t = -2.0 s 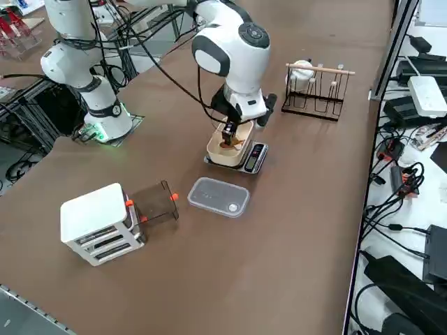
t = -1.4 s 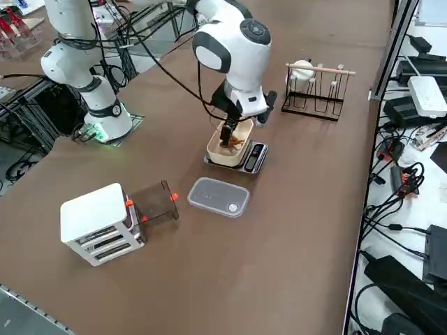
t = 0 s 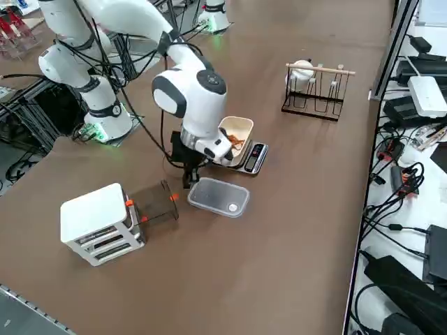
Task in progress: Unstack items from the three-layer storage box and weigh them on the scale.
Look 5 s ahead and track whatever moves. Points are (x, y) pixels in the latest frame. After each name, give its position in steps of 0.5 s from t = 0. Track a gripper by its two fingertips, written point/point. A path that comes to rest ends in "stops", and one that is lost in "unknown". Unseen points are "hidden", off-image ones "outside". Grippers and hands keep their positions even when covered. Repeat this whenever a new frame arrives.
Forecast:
translucent middle drawer with orange knob: (152, 203) (148, 205) (136, 210) (118, 216) stops
gripper: (186, 185)/(186, 184) (174, 196)/(174, 195) (156, 203)/(156, 203) (139, 206)/(139, 206) (134, 207)/(134, 206) (147, 202)/(147, 201) (167, 214)/(166, 205) (154, 228)/(153, 216) (147, 228)/(146, 216) (145, 228)/(144, 220) (145, 225)/(144, 222)

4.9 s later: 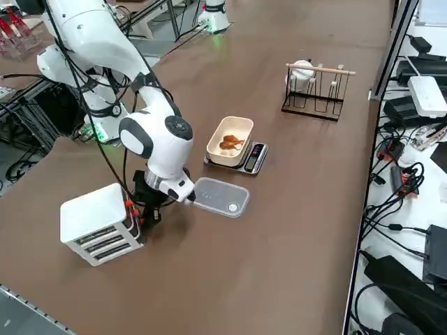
translucent bottom drawer with orange knob: (124, 228) (124, 228) (127, 226) (142, 221) (152, 217) (158, 214) stops
golden toy chicken drumstick: hidden hidden hidden (145, 218) (151, 216) (157, 214) stops
gripper: (145, 226)/(145, 221) (145, 224)/(145, 221) (148, 222)/(148, 219) (167, 214)/(167, 212) (181, 207)/(181, 205) (182, 208)/(181, 205) (194, 208)/(191, 195) (192, 203)/(188, 180) (158, 214)/(157, 203) (156, 218)/(155, 205) (156, 221)/(155, 207)

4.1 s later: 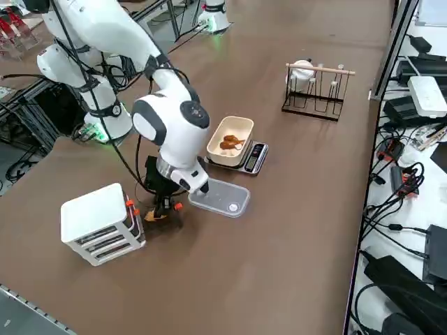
golden toy chicken drumstick: (157, 214) (157, 214) (157, 214) (156, 214) (163, 205) (177, 188) (191, 170) (219, 144) (230, 145) (231, 148) (231, 149)
gripper: (156, 216)/(156, 205) (156, 219)/(156, 205) (156, 222)/(156, 208) (156, 224)/(156, 210) (157, 223)/(156, 211) (157, 213)/(157, 201) (190, 180)/(192, 168) (215, 147)/(220, 137) (224, 141)/(233, 125) (214, 154)/(224, 136) (201, 171)/(203, 164)

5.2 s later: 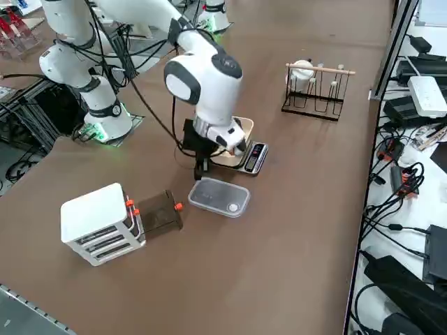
translucent bottom drawer with orange knob: (158, 214) (158, 214) (158, 214) (154, 216) (140, 221) (129, 226) (126, 227) stops
gripper: (198, 176)/(198, 176) (191, 193)/(191, 193) (180, 200)/(180, 200) (177, 202)/(177, 201) (159, 210)/(159, 210) (146, 214)/(146, 214) (143, 216)/(143, 215) (142, 216)/(142, 216) (141, 216)/(141, 216) (147, 214)/(147, 213) (195, 179)/(197, 171)

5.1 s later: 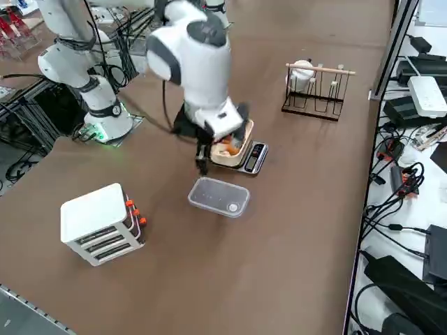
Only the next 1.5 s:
gripper: (205, 171)/(209, 158) (227, 128)/(240, 106) (224, 78)/(237, 59) (210, 64)/(222, 48)

